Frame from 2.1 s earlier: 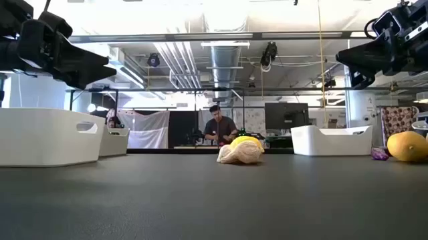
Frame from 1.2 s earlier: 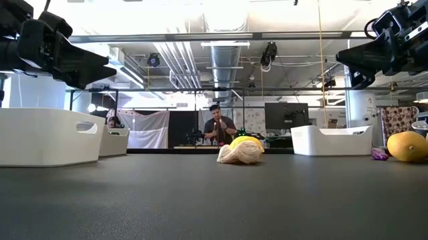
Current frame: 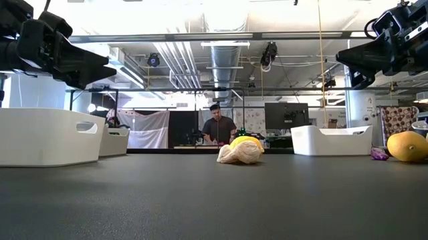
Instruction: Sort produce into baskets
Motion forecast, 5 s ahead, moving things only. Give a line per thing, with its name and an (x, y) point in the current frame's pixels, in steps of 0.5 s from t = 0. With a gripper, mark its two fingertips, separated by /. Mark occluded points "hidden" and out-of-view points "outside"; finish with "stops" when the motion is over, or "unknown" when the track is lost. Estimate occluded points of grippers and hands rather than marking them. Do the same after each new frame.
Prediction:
right gripper: (336, 55)/(336, 59) (336, 55)/(336, 59) (336, 55)/(336, 59) (337, 48)/(336, 52) (337, 36)/(336, 40) (348, 29)/(347, 35) (337, 50)/(338, 55) (329, 62)/(329, 67) (305, 77)/(308, 82) (267, 99)/(277, 105) (237, 125)/(252, 129)

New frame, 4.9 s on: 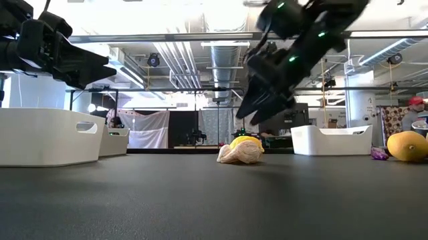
bright yellow lemon: (247, 147) (249, 147) (260, 144) (279, 126) (314, 120) (324, 127) hidden hidden hidden hidden hidden
golden lemon: (408, 146) (408, 146) (408, 146) (408, 146) (408, 146) (408, 146) (408, 146) (408, 146) (408, 146) (409, 145) (384, 132)
large beige garlic bulb: (242, 153) (245, 153) (258, 153) stops
right gripper: (237, 117)/(252, 124) (236, 149)/(254, 146) (245, 153)/(260, 148) (266, 134)/(278, 129) (304, 127)/(314, 122) (312, 133)/(323, 128) (304, 135)/(322, 130) (326, 105)/(338, 99) (404, 118)/(396, 115) (414, 143)/(404, 139) (386, 138)/(384, 133)

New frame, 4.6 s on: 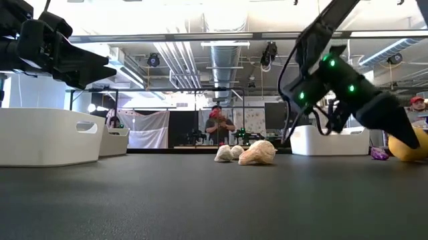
golden lemon: (409, 145) (377, 129) (345, 114) (320, 101) hidden hidden hidden hidden hidden hidden hidden
right gripper: (417, 148)/(405, 144) (378, 135)/(378, 130) (339, 123)/(351, 116) (307, 117)/(328, 111) (298, 125)/(318, 127) (291, 96)/(311, 106) outside outside outside outside outside

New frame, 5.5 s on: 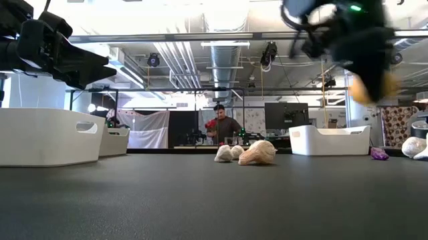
right gripper: (377, 102)/(373, 95) (359, 113)/(363, 106) (341, 125)/(353, 117) (330, 126)/(348, 120) (342, 95)/(360, 98) outside outside outside outside (310, 89)/(321, 85) (310, 102)/(322, 97)

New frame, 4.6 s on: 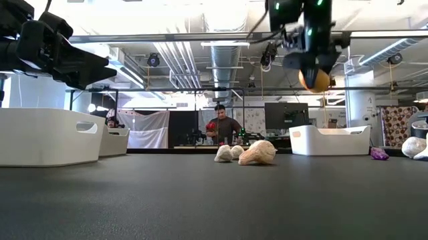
left gripper: (109, 61)/(117, 72) (109, 61)/(117, 72) (109, 61)/(117, 72) (109, 61)/(117, 72) (109, 61)/(117, 72) (105, 36)/(116, 54) (102, 17)/(115, 40) outside outside outside outside
right gripper: (310, 89)/(321, 85) (309, 105)/(322, 100) (308, 121)/(323, 115) (280, 102)/(293, 98) (217, 89)/(223, 88) (180, 91)/(184, 93) (174, 93)/(177, 96) (196, 97)/(199, 100) (215, 108)/(218, 111) (231, 119)/(234, 122) (237, 122)/(240, 126)

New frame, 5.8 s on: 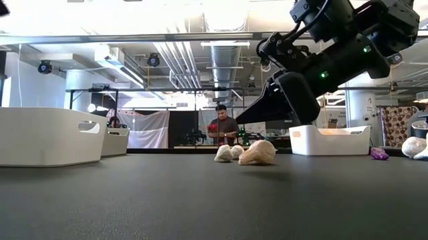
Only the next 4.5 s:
plump yellow lemon: hidden hidden hidden hidden hidden hidden hidden (223, 135) (272, 146) (235, 149)
left gripper: outside outside outside outside outside outside outside (232, 149)/(210, 150) (270, 171)/(262, 162) (219, 155)/(216, 151)
right gripper: (235, 120)/(238, 123) (237, 123)/(240, 127) (237, 123)/(240, 127) (237, 123)/(240, 127) (237, 123)/(240, 127) (238, 124)/(240, 127) (241, 127)/(244, 130) (254, 131)/(258, 134) (276, 132)/(281, 135) (269, 109)/(273, 112)

